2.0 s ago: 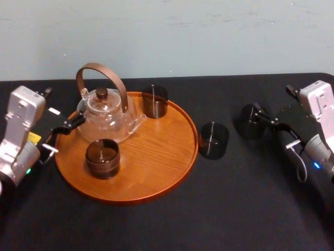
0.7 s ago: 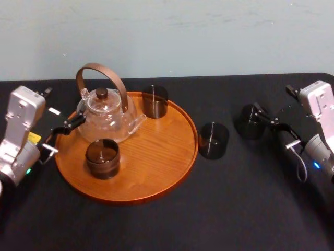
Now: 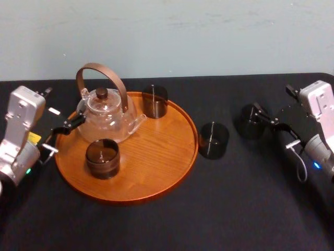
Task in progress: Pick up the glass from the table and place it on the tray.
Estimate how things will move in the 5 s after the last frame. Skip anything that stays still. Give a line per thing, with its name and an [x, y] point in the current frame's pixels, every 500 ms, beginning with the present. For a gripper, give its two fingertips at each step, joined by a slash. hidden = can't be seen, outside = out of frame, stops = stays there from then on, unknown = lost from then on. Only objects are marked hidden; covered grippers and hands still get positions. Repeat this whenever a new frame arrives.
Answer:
robot's right gripper: [257, 101]/[287, 86] [248, 110]/[277, 94] [233, 128]/[260, 111] [212, 146]/[237, 127] [215, 147]/[239, 131] [212, 152]/[236, 137] [212, 147]/[235, 132] [208, 143]/[231, 129] [203, 141]/[226, 127] [201, 140]/[223, 126] [202, 139]/[222, 126]

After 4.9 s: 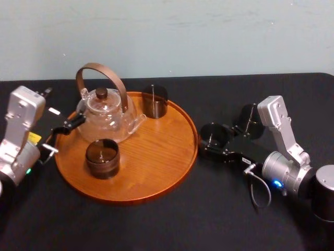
smoky glass cup: [213, 142] [213, 142] [209, 140] [181, 142] [162, 145] [152, 148] [150, 154] [149, 158] stops
robot's right gripper: [202, 140]/[222, 126] [202, 139]/[222, 126] [197, 139]/[216, 124] [169, 143]/[188, 124] [146, 144]/[164, 125] [138, 149]/[156, 130] [137, 155]/[155, 136] [136, 157]/[153, 138] [136, 158]/[155, 137] [143, 152]/[163, 130] [167, 154]/[189, 132]

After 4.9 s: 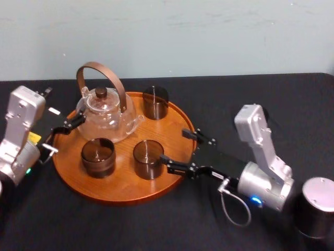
smoky glass cup: [253, 121] [253, 121] [253, 121] [253, 121] [253, 121] [253, 121] [253, 121] [253, 121] [251, 119] [249, 117] [245, 114]
robot's right gripper: [160, 152]/[182, 130] [198, 161]/[220, 142] [236, 147]/[261, 134] [252, 134]/[278, 124] [253, 124]/[277, 116] [252, 122]/[276, 115] [249, 119]/[273, 112] [243, 116]/[267, 109] [242, 116]/[265, 109] [243, 115]/[264, 108] [234, 110]/[255, 101]

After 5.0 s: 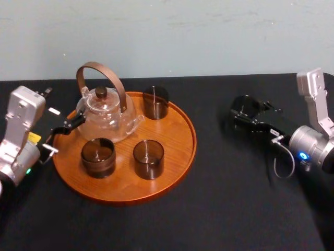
smoky glass cup: [244, 113] [221, 111] [200, 112] [193, 115] [192, 115] [192, 117] [194, 118] [193, 115] [189, 114] [184, 114] [178, 117]
robot's right gripper: [232, 109]/[253, 100] [207, 105]/[227, 95] [187, 110]/[206, 97] [180, 114]/[199, 101] [179, 115]/[197, 101] [180, 115]/[198, 100] [182, 119]/[201, 104] [183, 111]/[202, 96] [179, 109]/[197, 94] [172, 111]/[189, 96] [163, 116]/[180, 101]

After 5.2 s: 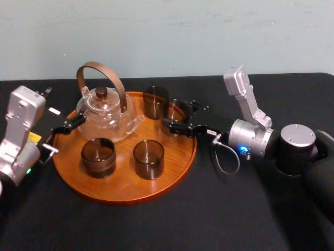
smoky glass cup: [176, 118] [176, 119] [174, 120] [173, 122] [173, 123] [172, 123] [171, 125] stops
robot's right gripper: [163, 117]/[179, 102] [163, 118]/[180, 104] [161, 119]/[177, 105] [160, 120]/[176, 106] [160, 122]/[175, 108] [160, 122]/[176, 107] [159, 122]/[177, 106] [164, 112]/[181, 95] [193, 96]/[213, 77] [232, 99]/[255, 84] [252, 102]/[278, 90]

